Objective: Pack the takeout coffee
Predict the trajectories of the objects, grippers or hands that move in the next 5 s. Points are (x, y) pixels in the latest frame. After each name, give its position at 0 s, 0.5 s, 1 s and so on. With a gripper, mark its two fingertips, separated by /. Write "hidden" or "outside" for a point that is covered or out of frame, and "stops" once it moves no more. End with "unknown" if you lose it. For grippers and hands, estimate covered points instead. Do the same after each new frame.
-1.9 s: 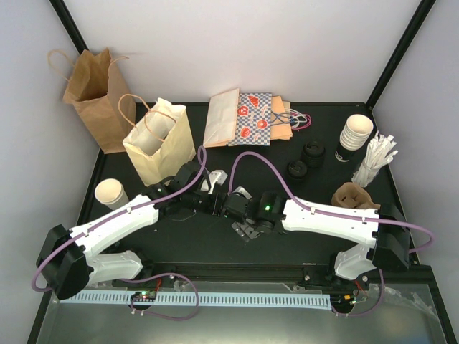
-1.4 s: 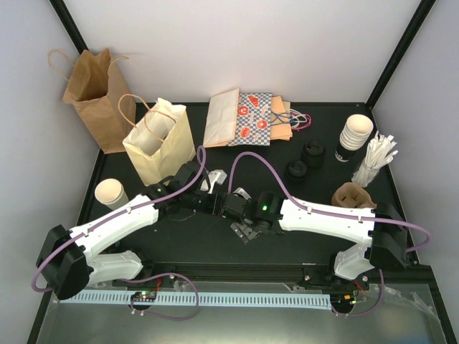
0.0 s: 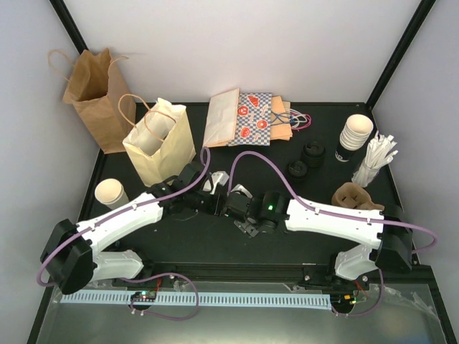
black lidded coffee cup: hidden hidden hidden hidden hidden (251, 214) (254, 208) (253, 204) (251, 204) (247, 204) (246, 204)
robot's left gripper: (227, 207)/(238, 209) (229, 209)/(239, 211) (227, 213)/(237, 214) (228, 215)/(237, 216) (226, 216)/(236, 218) (214, 200)/(226, 201) (206, 195)/(218, 195) (213, 203)/(224, 203) (215, 198)/(226, 199) (215, 202)/(226, 202) (218, 198)/(229, 198)
robot's right gripper: (245, 221)/(260, 205) (245, 224)/(259, 207) (239, 234)/(252, 215) (238, 239)/(250, 220) (235, 243)/(246, 223) (239, 234)/(250, 215) (248, 211)/(260, 194) (243, 213)/(254, 196) (241, 216)/(253, 199) (239, 213)/(252, 196) (240, 206)/(254, 191)

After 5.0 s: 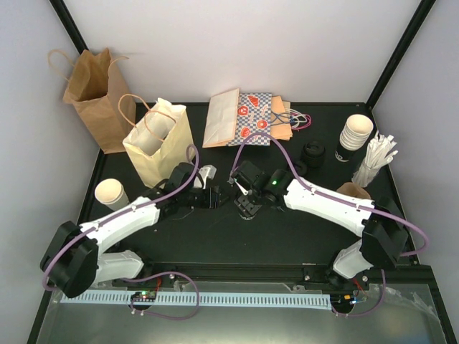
robot's left gripper: (219, 197)/(230, 197) (226, 191)/(236, 191) (225, 192)/(236, 192) (223, 192)/(233, 191) (221, 199)/(229, 198) (226, 198)/(231, 197) (226, 197)/(231, 196) (228, 190)/(234, 187) (227, 198)/(233, 196) (222, 190)/(231, 189) (228, 195)/(236, 193)

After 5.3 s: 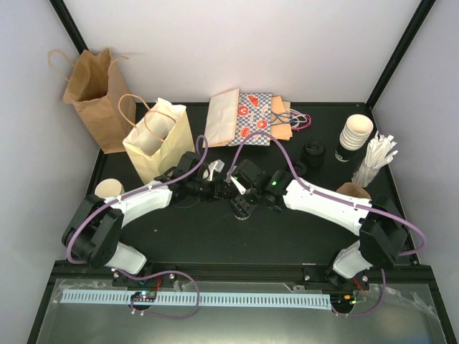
robot's left gripper: (229, 195)/(237, 194) (229, 194)/(237, 193) (226, 191)/(237, 191) (226, 187)/(245, 195) (238, 182)/(253, 204) (236, 188)/(249, 210) (237, 191)/(247, 208) stops
robot's right gripper: (234, 206)/(248, 192) (235, 211)/(255, 192) (244, 207)/(266, 191) (262, 192)/(283, 188) (260, 198)/(275, 197) (257, 200)/(264, 200) (254, 201)/(260, 201) (253, 200)/(257, 201) (252, 199)/(256, 200) (258, 190)/(262, 191) (254, 193)/(258, 194)

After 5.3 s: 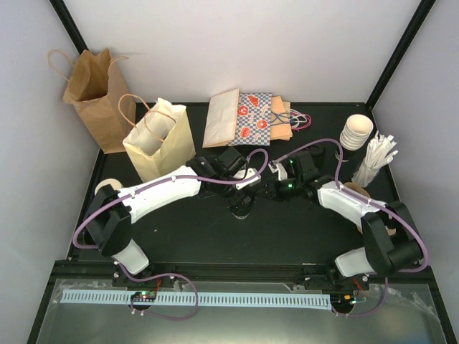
black lidded coffee cup: (240, 203) (240, 202) (239, 202) (239, 202) (239, 202) (239, 202) (239, 202) (239, 202) (241, 202) (244, 202) (256, 198)
robot's left gripper: (236, 189)/(247, 206) (235, 189)/(246, 206) (234, 187)/(247, 208) (234, 180)/(249, 202) (190, 171)/(213, 187) (157, 177)/(186, 185) (151, 178)/(181, 186) (151, 178)/(180, 186) (151, 180)/(180, 187) (150, 180)/(180, 187) (132, 161)/(165, 166)
robot's right gripper: (253, 193)/(257, 194) (252, 193)/(255, 193) (256, 189)/(263, 190) (263, 185)/(275, 184) (243, 193)/(265, 182) (227, 197)/(251, 183) (227, 203)/(249, 190) (228, 203)/(248, 191) (228, 203)/(246, 192) (233, 202)/(251, 191) (247, 198)/(266, 187)

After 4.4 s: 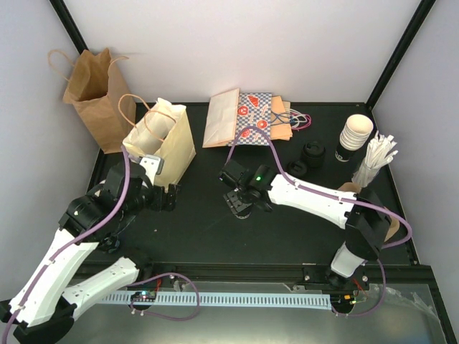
black lidded coffee cup: (242, 202) (255, 199) (266, 198) (269, 199) (271, 196) (275, 189) (284, 180) (286, 173) (267, 166) (248, 160) (243, 177)
cream paper bag with handles: (161, 146) (161, 146) (161, 146) (161, 146) (165, 146) (178, 161) (197, 192) (210, 204) (215, 210) (221, 216) (224, 222)
robot's left gripper: (151, 180)/(180, 188) (135, 164)/(169, 170) (124, 139)/(152, 140) (139, 130)/(156, 130) (157, 127)/(158, 127) (181, 148)/(182, 148) (210, 172)/(211, 172) (223, 190)/(223, 190) (231, 201)/(231, 201) (237, 210)/(237, 210) (241, 215)/(241, 215)
robot's right gripper: (232, 203)/(250, 192) (245, 198)/(263, 186) (258, 199)/(277, 188) (261, 199)/(279, 187) (262, 198)/(281, 187) (267, 188)/(287, 178) (277, 176)/(298, 167) (284, 168)/(307, 158) (282, 153)/(306, 142) (254, 163)/(270, 146) (243, 185)/(256, 168)

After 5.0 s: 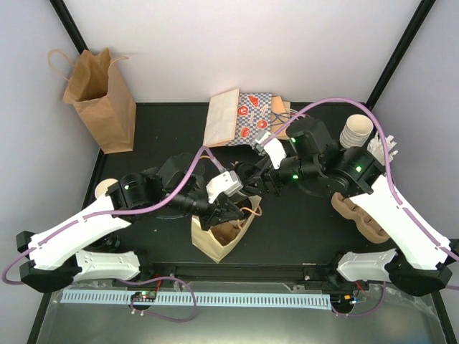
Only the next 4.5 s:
black lidded coffee cup: (242, 178) (241, 197) (236, 216) (235, 221) stops
robot's left gripper: (242, 215)/(242, 215) (244, 216)/(244, 216) (244, 217)/(244, 217) (243, 213)/(247, 221) (219, 188)/(232, 207) (165, 178)/(192, 193) (161, 184)/(189, 196) (173, 187)/(198, 199) (201, 193)/(216, 204) (212, 199)/(222, 209)
robot's right gripper: (243, 185)/(255, 169) (235, 203)/(247, 185) (235, 214)/(246, 196) (233, 221)/(245, 203) stops

